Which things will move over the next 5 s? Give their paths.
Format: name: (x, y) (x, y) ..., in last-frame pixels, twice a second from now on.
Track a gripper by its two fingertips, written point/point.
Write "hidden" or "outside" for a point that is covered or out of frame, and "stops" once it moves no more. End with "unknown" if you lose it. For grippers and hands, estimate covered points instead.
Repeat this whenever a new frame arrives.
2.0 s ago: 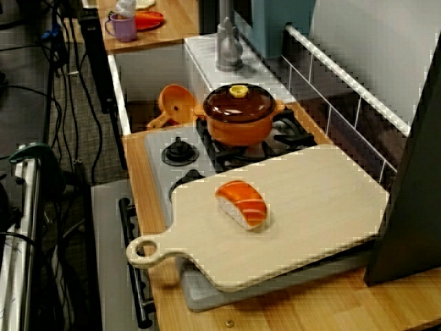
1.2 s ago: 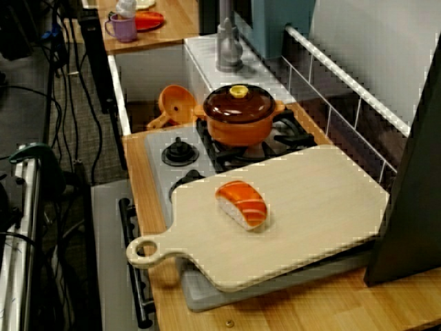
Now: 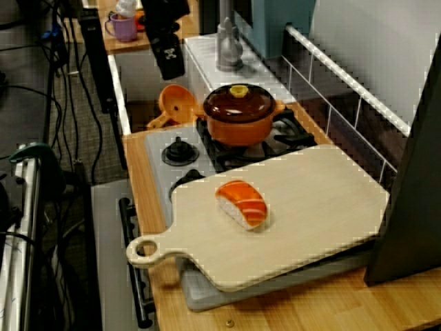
black robot gripper: (174, 77)/(163, 64) (207, 77)/(194, 64) (235, 83)/(220, 69) (239, 88)/(224, 74) (245, 90)/(231, 75) (245, 91)/(231, 77) (245, 92)/(232, 79) (247, 95)/(233, 82) (249, 95)/(235, 82) stops

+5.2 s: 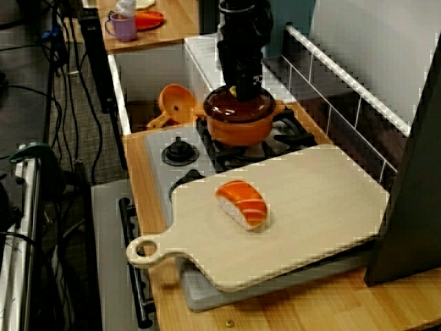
tinted lid with yellow knob: (238, 103) (234, 104) (227, 105) (226, 100) (225, 95) (234, 119) (254, 137) (276, 154) (283, 166) (286, 175) (290, 177)
orange pot: (239, 119) (235, 119) (227, 121) stops
black robot gripper: (249, 99)/(235, 85) (241, 101)/(230, 90) (232, 103)/(224, 93) (231, 97)/(222, 87) (229, 91)/(220, 81) (240, 114)/(230, 103) (260, 132)/(249, 121) (283, 149)/(271, 137) (290, 162)/(277, 149) (295, 171)/(281, 157) (298, 174)/(285, 160)

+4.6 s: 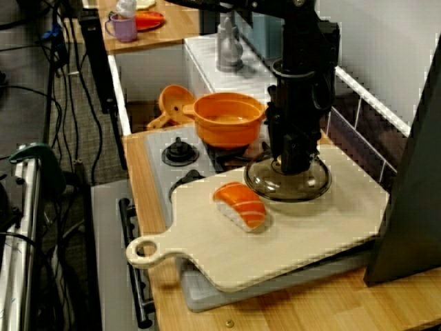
black robot gripper: (296, 172)/(282, 159) (299, 175)/(285, 160) (297, 175)/(281, 157) (284, 164)/(261, 138) (254, 131)/(236, 110) (231, 140)/(230, 115) (214, 146)/(225, 118) (197, 152)/(220, 120) (190, 160)/(220, 127) (199, 178)/(226, 145) (216, 209)/(241, 176)

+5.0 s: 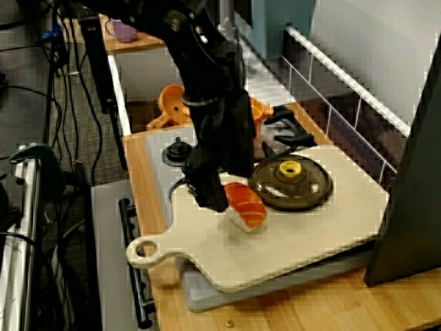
salmon sushi toy: (240, 206) (240, 206) (243, 204) (245, 203) (245, 203) (238, 184) (232, 164) (228, 137) (227, 112) (222, 102) (219, 96)
black robot gripper: (216, 209)/(241, 176) (225, 214)/(248, 180) (228, 211)/(249, 179) (229, 214)/(248, 182) (229, 220)/(246, 188) (219, 199)/(235, 169) (209, 178)/(225, 150) (209, 152)/(219, 126) (211, 127)/(217, 104) (209, 116)/(215, 95) (207, 110)/(213, 88)

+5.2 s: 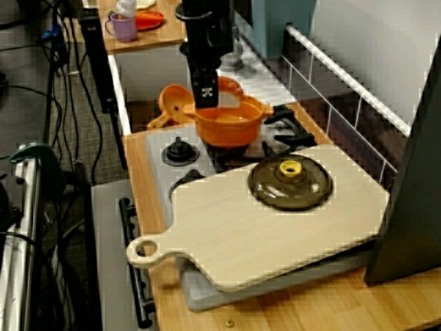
salmon sushi toy: (218, 93) (226, 89) (228, 106) (229, 112) (229, 112) (229, 112) (229, 112) (229, 112) (229, 112) (229, 112) (227, 110)
black robot gripper: (207, 108)/(212, 86) (216, 100)/(218, 79) (219, 101)/(216, 77) (214, 105)/(213, 81) (207, 107)/(210, 82) (202, 109)/(209, 84) (203, 111)/(214, 87) (207, 116)/(221, 93) (216, 133)/(228, 108) (220, 140)/(229, 116) (216, 138)/(223, 121)

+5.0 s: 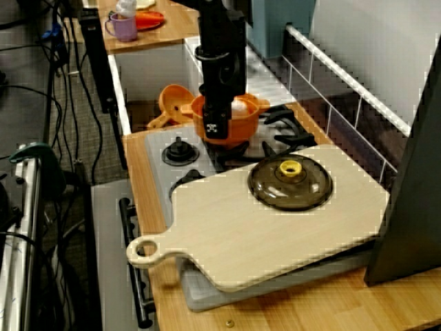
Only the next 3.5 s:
orange pot: (225, 119) (222, 109) (225, 91) (228, 73) (235, 69) (246, 83) (253, 98) (258, 107)
salmon sushi toy: (227, 110) (223, 102) (226, 84) (228, 67) (235, 63) (245, 76) (252, 91) (257, 99)
black robot gripper: (216, 138)/(223, 121) (217, 126)/(221, 110) (220, 107)/(223, 92) (223, 89)/(226, 73) (230, 85)/(232, 70) (243, 100)/(244, 84) (251, 116)/(252, 99) (258, 126)/(258, 109)

